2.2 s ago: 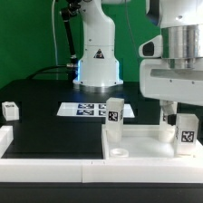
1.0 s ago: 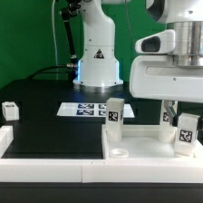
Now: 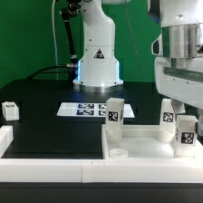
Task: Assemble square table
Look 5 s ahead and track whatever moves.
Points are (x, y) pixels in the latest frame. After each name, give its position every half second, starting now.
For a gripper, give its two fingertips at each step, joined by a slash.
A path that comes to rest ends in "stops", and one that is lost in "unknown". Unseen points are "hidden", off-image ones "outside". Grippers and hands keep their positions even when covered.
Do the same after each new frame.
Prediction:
gripper: (186, 125)/(194, 131) (177, 126)/outside (172, 128)/outside (180, 129)/(198, 131) (180, 127)/(191, 132) (182, 127)/(188, 131) (175, 125)/outside (169, 128)/outside (179, 129)/(198, 130) (177, 127)/(191, 131) (178, 126)/(184, 131)

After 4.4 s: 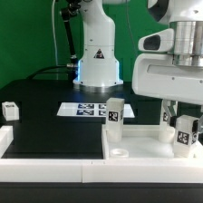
gripper: (178, 127)/(194, 131) (177, 126)/(185, 130) (182, 125)/(180, 130) (181, 125)/(176, 129) (170, 114)/(162, 121) (153, 98)/(144, 101) (136, 94)/(130, 96) (93, 89)/(100, 86) (69, 93)/(90, 90) (36, 99)/(63, 98) (28, 102)/(59, 100)

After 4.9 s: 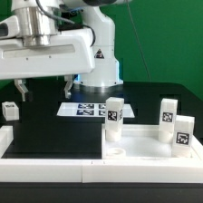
white table leg with tags: (10, 111) (10, 111) (10, 111) (10, 111) (10, 111) (10, 111) (11, 111) (13, 111) (19, 104) (32, 86) (41, 78)
gripper: (31, 100)/(62, 98) (12, 106)/(43, 104) (6, 110)/(34, 105) (7, 116)/(35, 112) (0, 111)/(27, 106) outside/(25, 103) outside/(24, 110) (5, 113)/(16, 111) (5, 113)/(16, 111) (23, 94)/(35, 92) (12, 91)/(24, 88)

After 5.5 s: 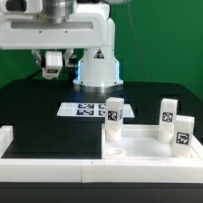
white table leg with tags: (53, 65) (48, 69) (81, 80) (93, 80) (103, 84) (117, 94) (115, 99) (112, 104) (122, 113) (121, 114) (119, 119)
gripper: (43, 68)/(58, 68) (40, 69)/(55, 69) (76, 78)/(92, 78) (100, 71)/(117, 73) (95, 80)/(111, 80) (113, 89)/(131, 89) (110, 90)/(128, 89) (105, 101)/(121, 101) (114, 109)/(131, 110) (114, 109)/(131, 110) (109, 115)/(126, 117)

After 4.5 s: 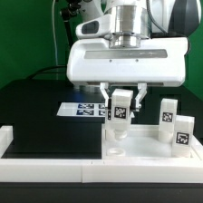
white table leg with tags: (121, 114) (119, 119) (117, 124) (119, 130) (119, 134) (118, 134) (119, 134) (118, 134) (118, 134) (116, 134) (116, 134)
gripper: (114, 109)/(131, 110) (109, 115)/(126, 117) (109, 119)/(126, 121) (113, 128)/(130, 129) (108, 128)/(135, 131) (102, 128)/(140, 131) (105, 120)/(143, 121) (107, 124)/(146, 124) (97, 127)/(135, 129) (105, 127)/(127, 129) (109, 127)/(122, 130)

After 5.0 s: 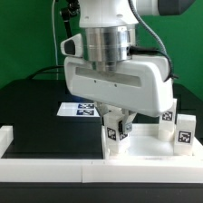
white table leg with tags: (116, 134) (118, 134) (119, 135) (120, 135) (120, 135) (120, 135) (120, 136) (119, 136) (119, 136) (120, 136) (122, 137)
gripper: (109, 127)/(122, 130) (118, 126)/(118, 131) (110, 125)/(126, 133) (102, 126)/(132, 131) (110, 128)/(133, 130) (115, 127)/(127, 131) (126, 128)/(125, 133) (116, 126)/(133, 134) (106, 129)/(142, 132) (111, 129)/(132, 132) (121, 129)/(124, 134)

